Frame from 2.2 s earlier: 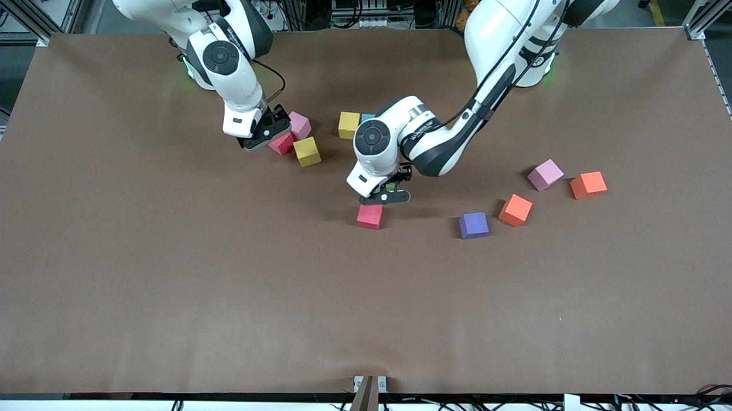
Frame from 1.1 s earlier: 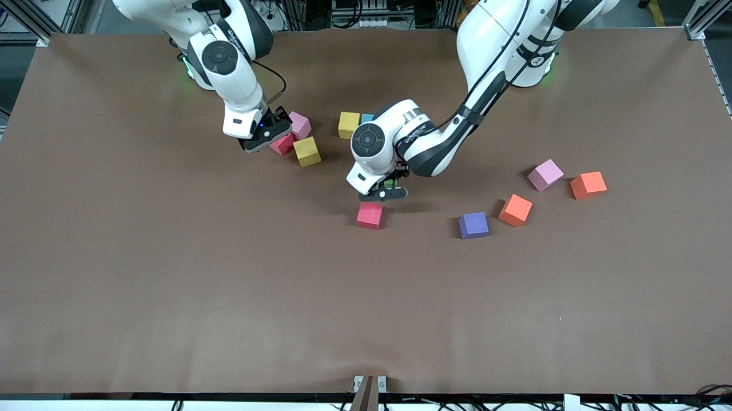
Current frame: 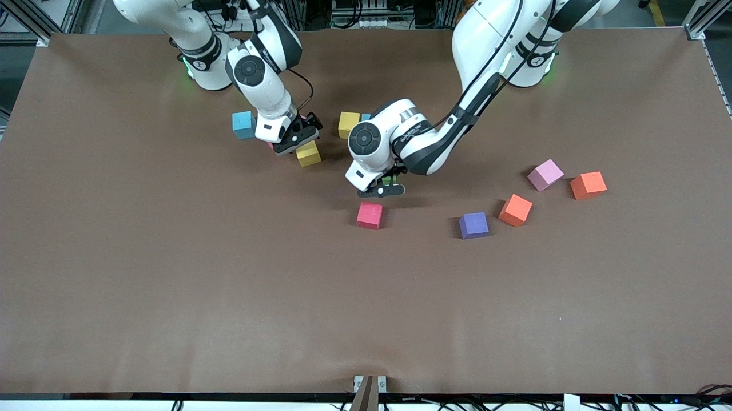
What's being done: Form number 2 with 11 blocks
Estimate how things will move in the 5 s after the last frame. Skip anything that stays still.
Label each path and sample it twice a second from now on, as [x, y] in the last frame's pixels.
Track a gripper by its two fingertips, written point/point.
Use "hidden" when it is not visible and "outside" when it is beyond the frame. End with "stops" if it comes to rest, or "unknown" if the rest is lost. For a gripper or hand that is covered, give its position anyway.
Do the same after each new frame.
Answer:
yellow block: [307, 152] [307, 152] [307, 152] [309, 153] [309, 150] [303, 154] [295, 160] [287, 166] [290, 165] [304, 163] [328, 167]
robot's left gripper: [378, 175]/[396, 173] [377, 173]/[395, 171] [376, 172]/[394, 170] [375, 171]/[393, 169] [376, 171]/[394, 170] [376, 171]/[394, 170] [375, 173]/[402, 170] [370, 178]/[398, 172] [376, 187]/[407, 178] [390, 217]/[420, 204] [383, 234]/[413, 221]
robot's right gripper: [291, 151]/[316, 138] [295, 152]/[320, 139] [295, 154]/[320, 141] [300, 155]/[317, 146] [301, 151]/[316, 144] [291, 154]/[305, 145] [275, 165]/[288, 155] [275, 169]/[288, 157] [278, 169]/[290, 156] [293, 166]/[303, 151] [326, 171]/[333, 156]

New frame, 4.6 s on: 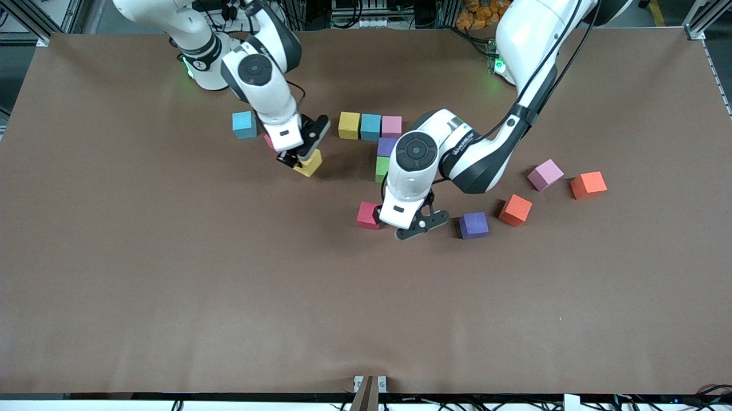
yellow block: [307, 162] [332, 168] [341, 169] [347, 168] [353, 168] [354, 170] [357, 169] [360, 169] stops
robot's left gripper: [387, 221]/[417, 208] [386, 237]/[415, 223] [424, 260]/[448, 238] [447, 263]/[468, 238] [430, 254]/[441, 222] [413, 244]/[419, 212] [440, 247]/[443, 214] [474, 239]/[475, 207] [488, 244]/[484, 212] [483, 240]/[480, 209] [483, 238]/[479, 208]
robot's right gripper: [299, 166]/[309, 151] [329, 172]/[336, 157] [337, 173]/[343, 158] [347, 170]/[351, 155] [350, 173]/[354, 158] [351, 175]/[355, 160] [355, 174]/[358, 159] [357, 174]/[361, 158] stops

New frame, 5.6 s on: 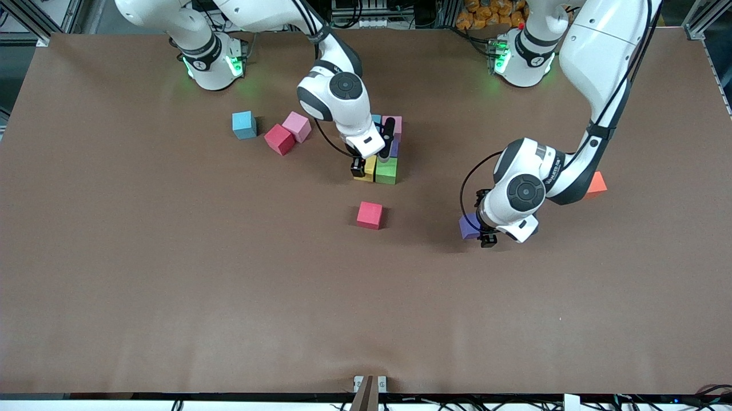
purple block: [474, 225] [474, 225] [474, 225] [474, 225] [476, 228] [469, 229] [434, 218] [385, 190] [347, 169] [335, 164] [335, 164]
robot's left gripper: [481, 238]/[478, 208] [480, 238]/[476, 209] [477, 240]/[473, 211] [476, 240]/[471, 211] [474, 238]/[471, 217] [476, 241]/[476, 224] [434, 232]/[435, 214] [378, 195]/[379, 178] [345, 177]/[346, 160] [328, 171]/[330, 155] [330, 171]/[332, 155]
robot's right gripper: [362, 175]/[366, 156] [363, 176]/[367, 156] [363, 175]/[368, 155] [355, 167]/[360, 147] [316, 159]/[331, 132] [228, 164]/[261, 136] [147, 149]/[188, 128] [111, 130]/[152, 114] [144, 137]/[181, 120] [172, 151]/[205, 135] [185, 158]/[216, 144]

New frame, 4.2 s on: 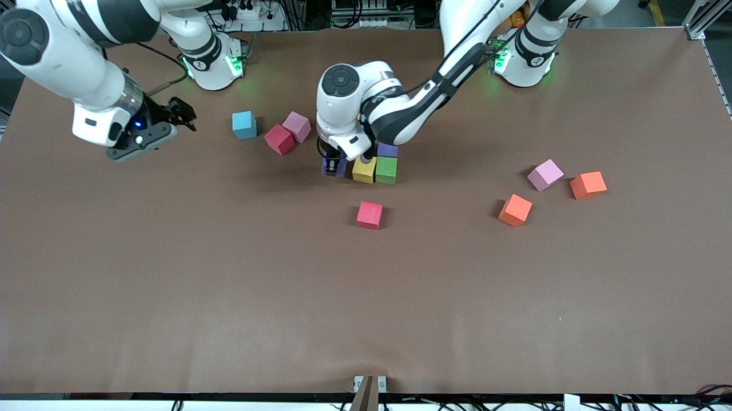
robot's left gripper: [332, 172]/[334, 156] [330, 171]/[331, 155] [331, 170]/[333, 155] [333, 169]/[335, 154] [340, 174]/[341, 159] [342, 176]/[343, 161] [341, 178]/[343, 158] [336, 180]/[338, 154] [330, 178]/[332, 151] [355, 206]/[355, 176] [365, 221]/[366, 191]
robot's right gripper: [157, 145]/[192, 128] [177, 154]/[209, 138] [188, 157]/[218, 143] [198, 159]/[227, 145] [226, 154]/[255, 142] [248, 142]/[276, 130] [239, 147]/[267, 134] [225, 147]/[252, 134] [219, 140]/[245, 129] [221, 137]/[246, 127] [223, 133]/[248, 123]

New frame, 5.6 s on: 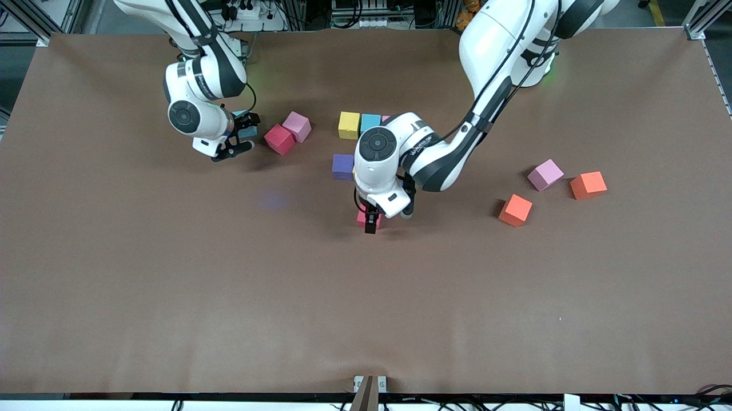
light blue block: [244, 124] [244, 124] [244, 124] [243, 126] [240, 133] [236, 141] [230, 144] [228, 147] [228, 150] [224, 158] [223, 165]
red block: [369, 216] [369, 216] [369, 216] [369, 216] [369, 216] [369, 216] [369, 218] [372, 223] [373, 228] [366, 230] [359, 230]
robot's left gripper: [371, 228]/[373, 199] [370, 232]/[372, 203] [367, 234]/[370, 205] [368, 233]/[370, 204] [367, 230]/[369, 202] [370, 231]/[372, 203] [371, 231]/[373, 203] [372, 230]/[375, 211] [376, 238]/[377, 219] [373, 236]/[367, 218] [364, 235]/[354, 217]
robot's right gripper: [229, 132]/[254, 123] [231, 132]/[255, 123] [233, 127]/[253, 121] [236, 128]/[252, 123] [233, 135]/[248, 131] [225, 143]/[241, 139] [219, 146]/[235, 142] [219, 148]/[234, 144] [218, 151]/[234, 147] [217, 156]/[233, 152] [213, 166]/[230, 161]

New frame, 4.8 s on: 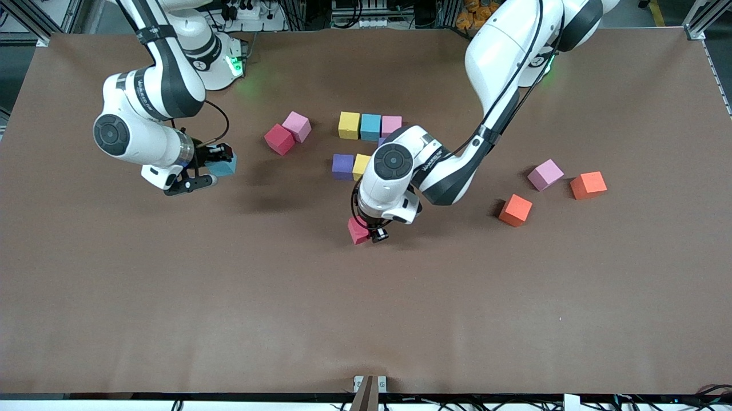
light blue block: [222, 163] [224, 168] [226, 173] [228, 178] [230, 183] [232, 187] stops
red block: [360, 231] [358, 229] [356, 228] [353, 226] [351, 224] [349, 223] [347, 221] [347, 221] [347, 222] [348, 223] [356, 224]
robot's left gripper: [370, 237]/[361, 219] [357, 228]/[346, 211] [357, 228]/[346, 211] [356, 227]/[345, 210] [356, 227]/[346, 210] [355, 228]/[347, 210] [356, 229]/[348, 211] [356, 229]/[348, 211] [356, 229]/[348, 211] [356, 229]/[349, 211] [365, 231]/[359, 212]
robot's right gripper: [213, 163]/[229, 158] [218, 176]/[234, 172] [224, 193]/[240, 189] stops

